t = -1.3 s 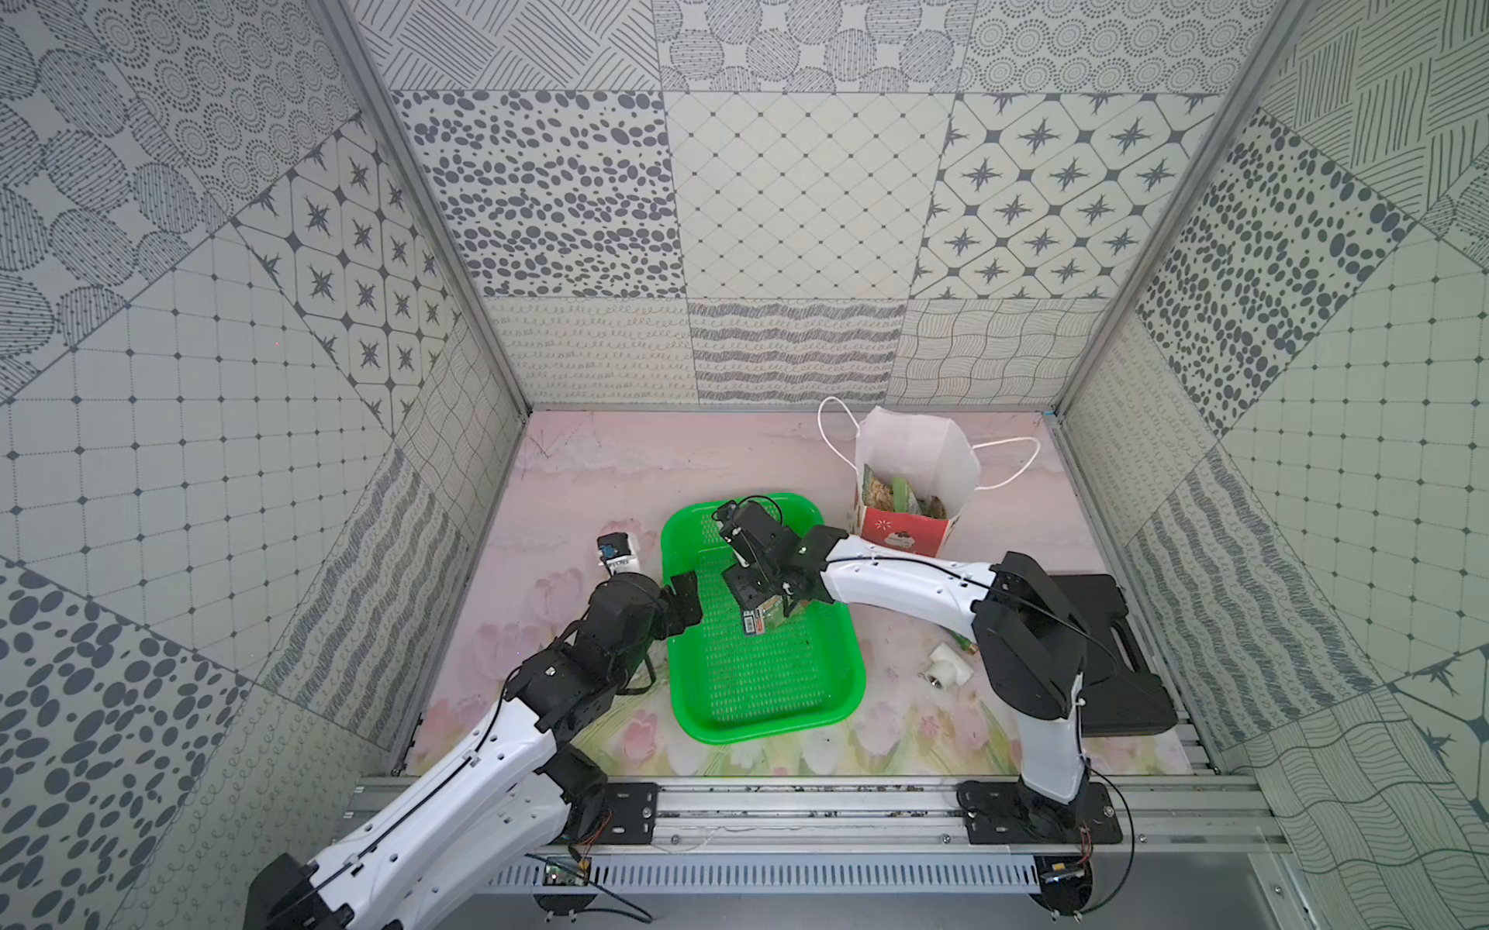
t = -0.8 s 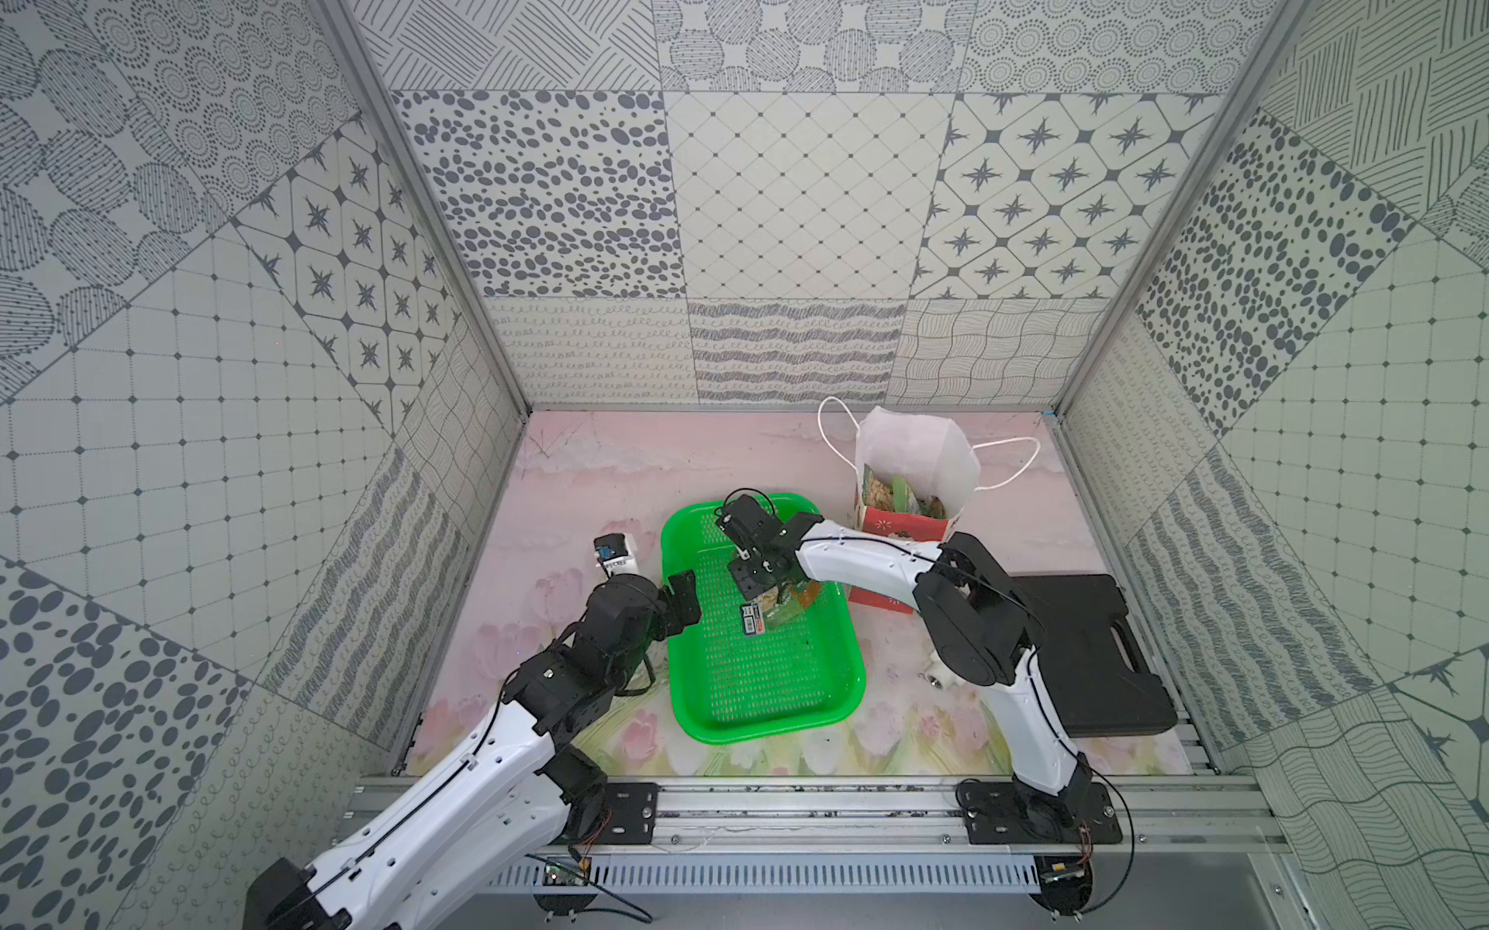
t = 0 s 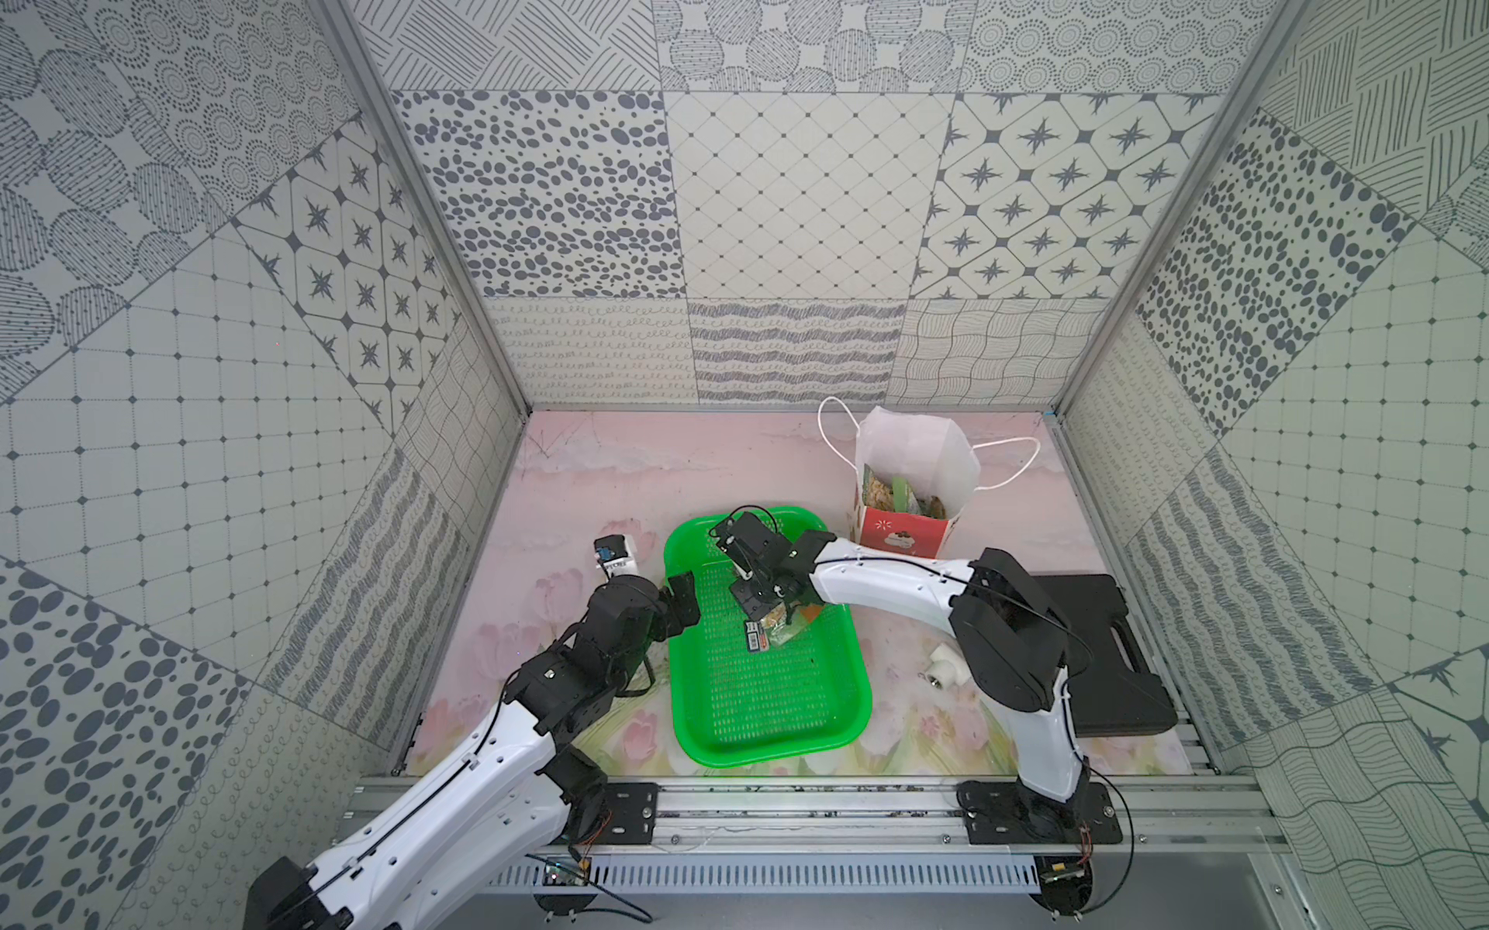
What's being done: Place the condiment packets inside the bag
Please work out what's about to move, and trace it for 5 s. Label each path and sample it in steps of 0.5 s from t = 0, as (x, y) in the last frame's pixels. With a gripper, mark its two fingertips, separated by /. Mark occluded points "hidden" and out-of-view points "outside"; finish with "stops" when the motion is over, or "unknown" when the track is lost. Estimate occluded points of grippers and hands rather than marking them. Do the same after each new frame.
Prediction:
green and orange condiment packet: (791, 618) (792, 570) (824, 522) (856, 474) (912, 430) (910, 449) (895, 485) (897, 495) stops
robot's left gripper: (635, 589)/(689, 575) (632, 590)/(686, 575) (631, 589)/(685, 575) (631, 590)/(684, 576) (631, 590)/(684, 576) (630, 590)/(683, 575) (628, 590)/(682, 574) (633, 597)/(687, 577) (658, 608)/(708, 585) (691, 571)/(739, 550) (643, 555)/(697, 531)
robot's right gripper: (752, 589)/(755, 588) (743, 561)/(745, 559) (747, 536)/(749, 534) (836, 469)/(838, 467) (894, 406)/(897, 406) (897, 417)/(899, 418) (890, 432)/(908, 439) (901, 437)/(935, 443) (953, 513)/(1007, 514) (1008, 536)/(1074, 549) (1014, 553)/(1083, 572)

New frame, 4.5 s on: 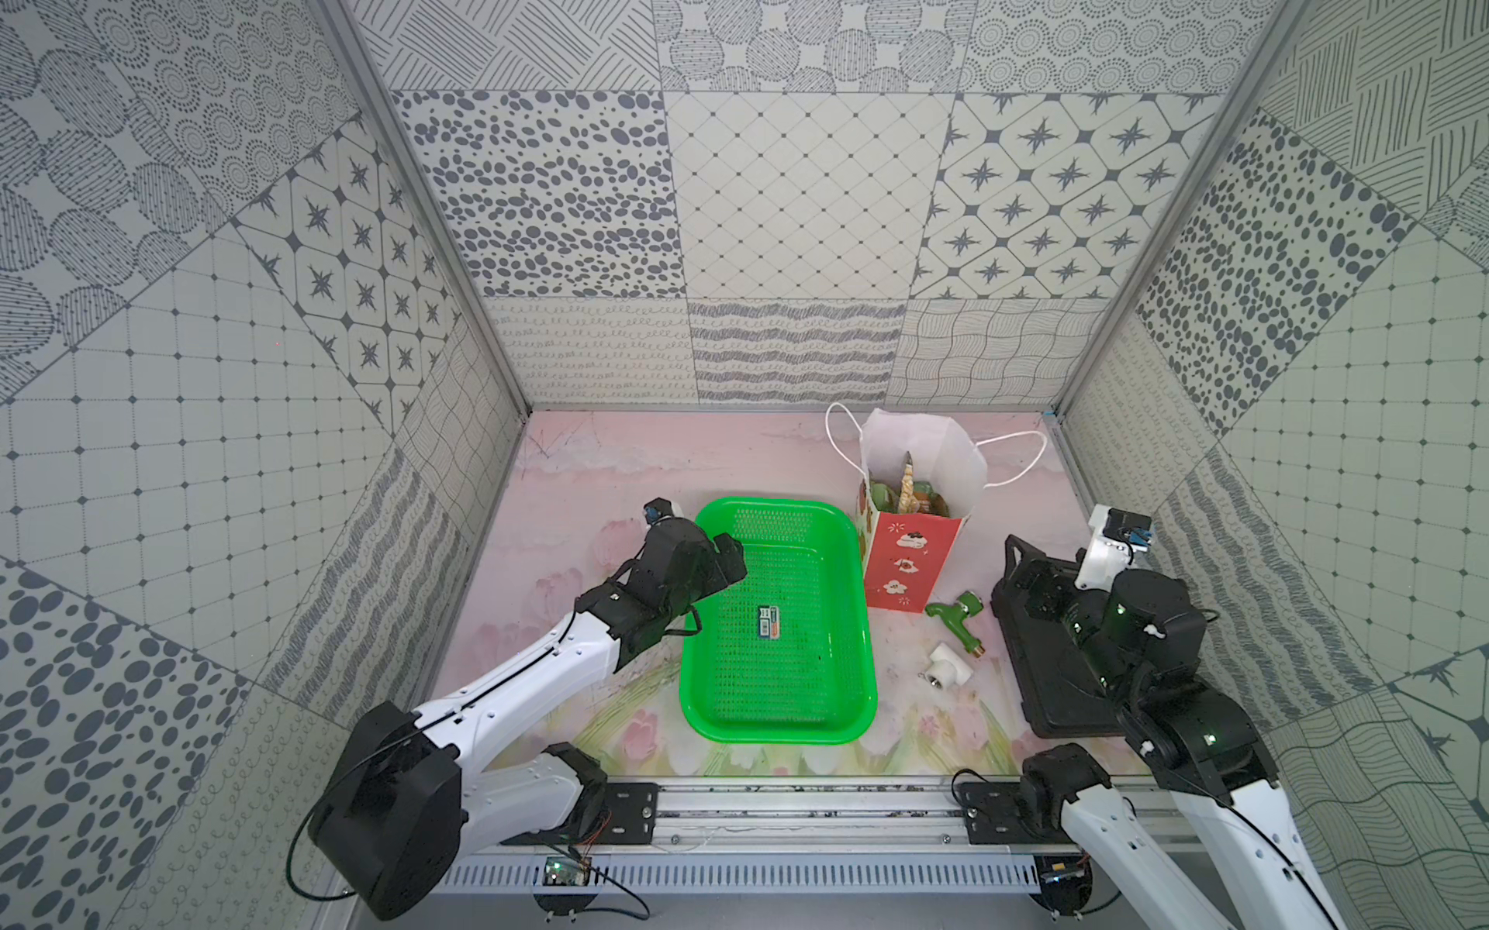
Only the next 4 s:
robot's left gripper: (691, 568)/(739, 546) (639, 557)/(693, 532) (597, 578)/(657, 557) (556, 583)/(617, 556) (575, 574)/(631, 557) (584, 555)/(639, 543) (594, 549)/(649, 542) stops
robot's right gripper: (1009, 538)/(1076, 552) (1014, 553)/(1082, 572) (994, 563)/(1059, 577) (999, 558)/(1058, 578) (992, 542)/(1049, 560) (986, 531)/(1043, 547) (966, 525)/(1022, 533) stops

